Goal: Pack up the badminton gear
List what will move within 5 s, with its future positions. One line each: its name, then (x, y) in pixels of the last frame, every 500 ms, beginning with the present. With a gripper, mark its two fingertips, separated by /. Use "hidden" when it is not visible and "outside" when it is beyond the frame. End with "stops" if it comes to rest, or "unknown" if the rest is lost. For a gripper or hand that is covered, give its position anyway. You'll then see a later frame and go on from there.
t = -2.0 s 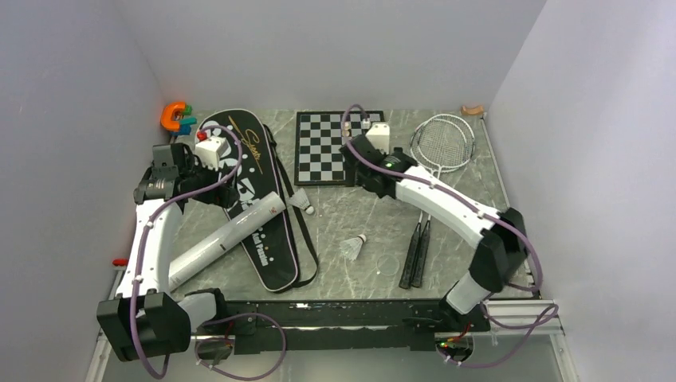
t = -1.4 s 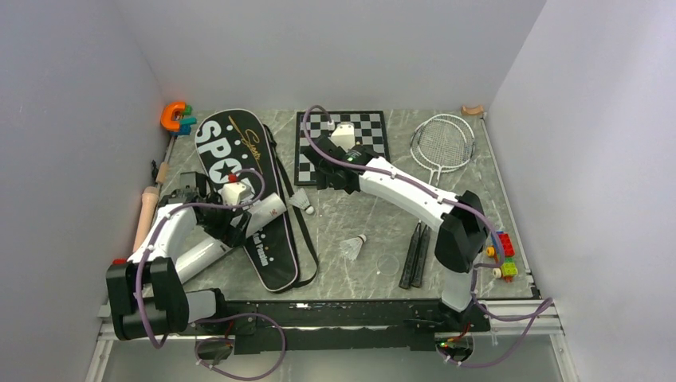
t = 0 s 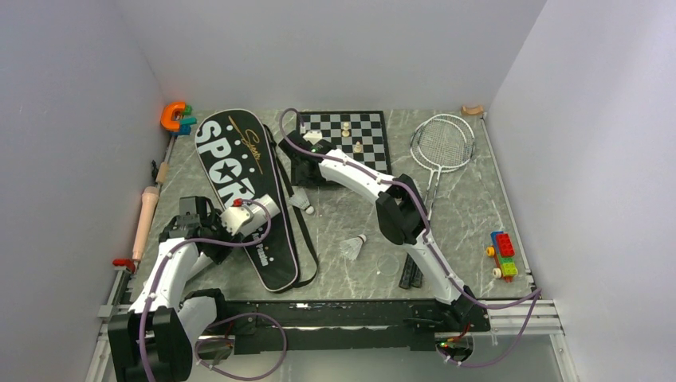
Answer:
white shuttlecock tube: (222, 242) (220, 237) (228, 233) (232, 236) (231, 246) (231, 246) (237, 245) (242, 241) (243, 237) (242, 230) (242, 230)
white shuttlecock: (302, 202) (313, 213) (318, 213) (318, 213) (319, 214) (324, 218) (331, 199) (326, 184) (308, 178) (302, 185) (294, 190)
robot's left gripper: (215, 239)/(228, 254) (213, 232)/(227, 247) (224, 226)/(237, 242) (229, 233)/(241, 250) (230, 239)/(241, 258) (230, 239)/(241, 257) (240, 236)/(251, 255) (250, 232)/(259, 252) (249, 224)/(260, 243) (250, 219)/(261, 238) (249, 217)/(260, 236)
robot's right gripper: (300, 185)/(316, 186) (318, 198)/(319, 198) (330, 197)/(331, 197) (310, 193)/(331, 193) (317, 201)/(326, 201) (326, 205)/(326, 205) (336, 178)/(336, 178) (334, 162)/(334, 162) (315, 162)/(315, 162) (313, 172)/(313, 172) (309, 182)/(316, 183)

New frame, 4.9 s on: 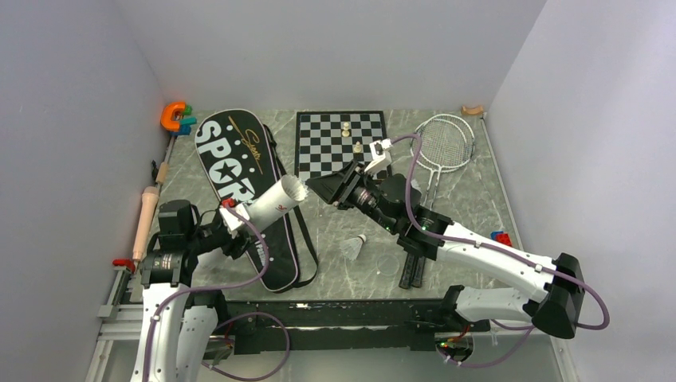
white shuttlecock tube: (242, 230) (239, 230) (240, 235) (240, 238) (240, 241) (241, 246) stops
white shuttlecock: (354, 246) (354, 246) (354, 246) hidden hidden hidden (358, 223) (340, 233) (322, 233) (310, 233) (302, 234)
robot's left gripper: (249, 217)/(260, 236) (248, 216)/(260, 235) (249, 221)/(259, 241) (246, 227)/(256, 247) (246, 232)/(256, 252) (247, 237)/(255, 257) stops
robot's right gripper: (307, 180)/(314, 182) (301, 186)/(310, 186) (323, 186)/(345, 188) (345, 247)/(372, 243) (351, 249)/(367, 244) (363, 243)/(363, 243) (367, 221)/(367, 221) (346, 237)/(346, 237) (327, 230)/(327, 230) (317, 231)/(317, 231) (303, 238)/(311, 231)

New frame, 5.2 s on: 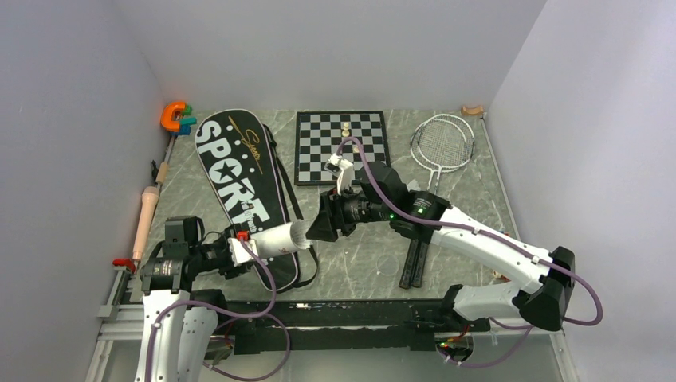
white shuttlecock: (410, 191) (410, 191) (410, 191) (410, 191) (410, 191) (410, 191) (409, 197) (398, 205) (381, 211) (334, 217) (311, 221)
robot's right gripper: (307, 235)/(317, 227) (313, 230)/(324, 222) (301, 239)/(315, 230) (301, 228)/(322, 216) (383, 162)/(408, 169) (413, 182)/(434, 193) (410, 184)/(421, 189) (406, 197)/(406, 197) (384, 200)/(384, 200) (336, 198)/(336, 198) (312, 207)/(312, 207)

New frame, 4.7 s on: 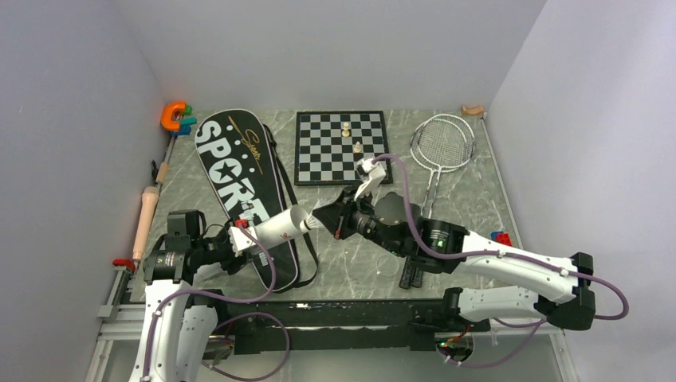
white shuttlecock: (313, 221) (309, 221) (305, 221) (301, 223) (300, 226) (300, 227) hidden hidden hidden hidden hidden
robot's right gripper: (315, 209)/(315, 209) (300, 206)/(307, 203) (305, 204)/(321, 197) (302, 224)/(331, 213) (306, 223)/(331, 214) (303, 230)/(322, 221) (293, 230)/(317, 220) (336, 211)/(361, 207) (365, 260)/(386, 259) (367, 262)/(379, 261) (371, 263)/(378, 263)

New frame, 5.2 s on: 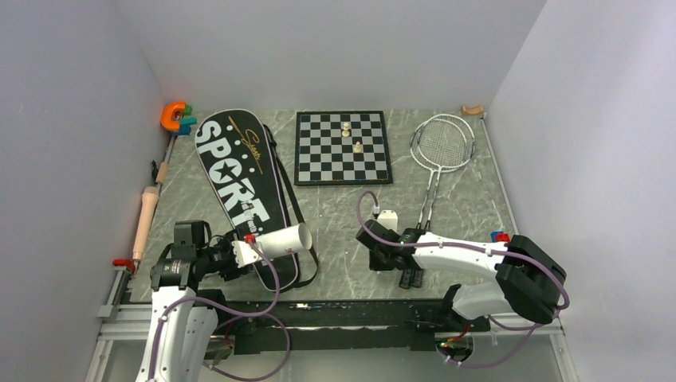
clear round tube lid: hidden hidden (331, 240) (314, 244) (308, 244) (307, 242) (305, 241) (306, 241) (307, 241) (307, 241) (301, 232)
robot's right gripper: (373, 263)/(377, 263) (367, 251)/(367, 251) (334, 236)/(334, 236) (314, 244)/(314, 244) (309, 246)/(309, 246) (306, 246)/(306, 246) (303, 246)/(303, 246) (299, 249)/(299, 247) (305, 249)/(301, 243) (310, 240)/(309, 234) (302, 236)/(302, 234)

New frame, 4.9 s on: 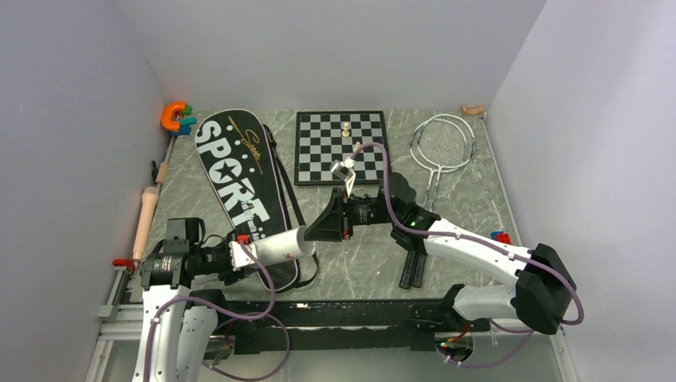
white shuttlecock tube: (243, 255) (223, 229) (197, 219) (180, 232) (180, 240) stops
clear round tube lid: (307, 241) (271, 186) (223, 159) (193, 169) (193, 177) hidden hidden hidden hidden (193, 177) hidden
black SPORT racket bag: (249, 196) (249, 196) (249, 196) (249, 196) (249, 196) (249, 196) (249, 196) (249, 196) (249, 194) (250, 193) (266, 196)
robot's left gripper: (254, 246)/(258, 269) (244, 226)/(254, 245) (183, 215)/(203, 218) (174, 236)/(197, 235) (167, 228)/(198, 226) (219, 179)/(248, 188) (262, 186)/(287, 196) (265, 188)/(287, 195) (272, 193)/(281, 197) (272, 189)/(272, 189) (274, 182)/(274, 182)
robot's right gripper: (303, 237)/(304, 234) (325, 203)/(334, 196) (344, 198)/(357, 195) (348, 207)/(364, 204) (348, 209)/(367, 207) (352, 208)/(373, 208) (354, 204)/(376, 204) (354, 202)/(375, 203) (353, 200)/(373, 201) (349, 199)/(366, 200) (315, 194)/(333, 196)

